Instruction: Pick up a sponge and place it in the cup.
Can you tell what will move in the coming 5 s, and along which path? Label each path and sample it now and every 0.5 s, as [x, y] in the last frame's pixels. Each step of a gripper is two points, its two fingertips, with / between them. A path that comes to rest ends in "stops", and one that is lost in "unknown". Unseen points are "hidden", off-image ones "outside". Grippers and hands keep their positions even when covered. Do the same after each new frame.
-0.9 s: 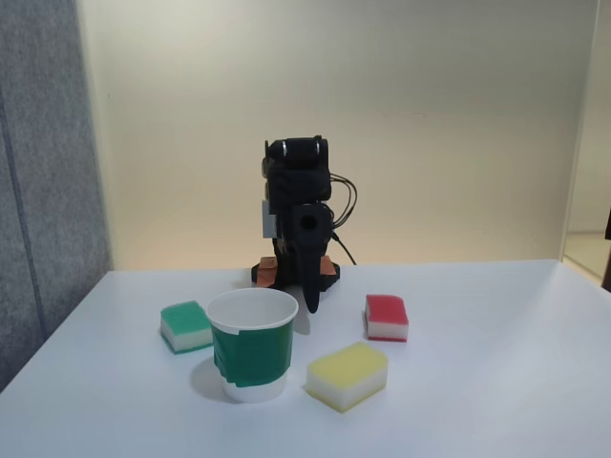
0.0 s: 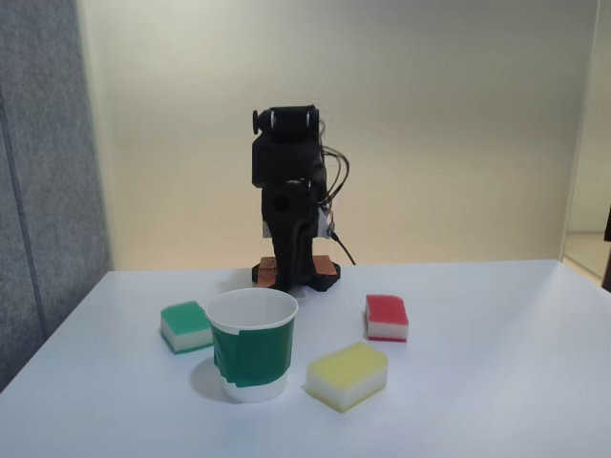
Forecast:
red and white sponge: [387, 318] [387, 318] [387, 318] [387, 318] [387, 318] [387, 318] [387, 318] [393, 319] [405, 319] [411, 307] [398, 238]
black robot gripper: [289, 286]/[288, 291] [347, 277]/[348, 281] [369, 277]/[384, 281] [367, 282]/[404, 288] [365, 288]/[424, 295] [359, 295]/[426, 304] [356, 303]/[418, 313] [372, 310]/[414, 315] [390, 311]/[421, 316] [402, 299]/[425, 303] [387, 236]/[412, 240]

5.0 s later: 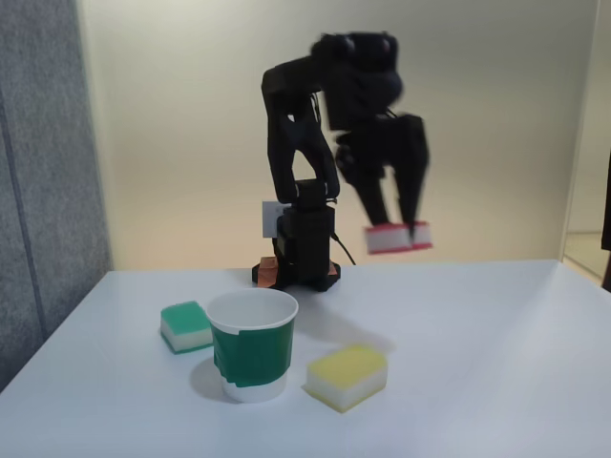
red and white sponge: [398, 238] [308, 211] [265, 213] [267, 252] [266, 320] [257, 322] stops
black robot gripper: [387, 236]/[412, 240] [310, 213]/[317, 218] [264, 216]/[264, 220] [260, 255]/[268, 258] [244, 262]/[266, 252] [295, 236]/[302, 236] [309, 226]/[312, 226] [304, 250]/[305, 252] [297, 284]/[297, 288] [296, 306]/[295, 310] [294, 311]/[293, 316]

